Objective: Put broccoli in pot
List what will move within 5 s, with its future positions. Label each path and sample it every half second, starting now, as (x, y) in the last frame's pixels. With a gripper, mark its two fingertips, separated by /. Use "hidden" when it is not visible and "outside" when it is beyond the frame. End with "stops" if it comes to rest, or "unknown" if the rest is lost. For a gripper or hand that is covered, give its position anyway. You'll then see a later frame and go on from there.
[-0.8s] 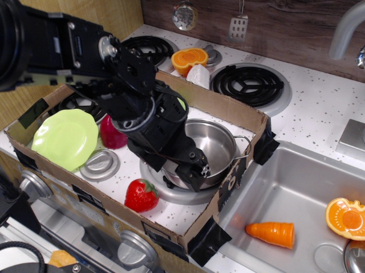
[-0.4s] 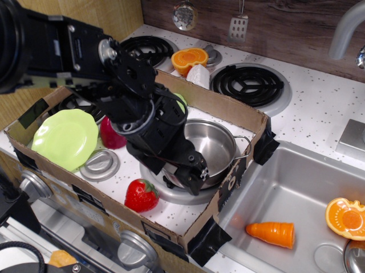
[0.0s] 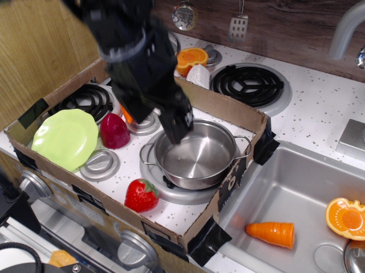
green toy broccoli: hidden hidden (174, 105) (174, 105) (174, 105) (175, 106) (176, 106) (180, 77) (177, 79) (179, 126) (212, 145)
black robot gripper: (139, 122)/(176, 143) (151, 98)/(181, 119) (157, 73)/(182, 94) (153, 73)/(178, 91) (157, 90)/(183, 104) (165, 102)/(190, 113) (167, 106)/(191, 117) (169, 79)/(196, 92) (163, 81)/(196, 96) (159, 113)/(195, 129) (160, 112)/(197, 130)

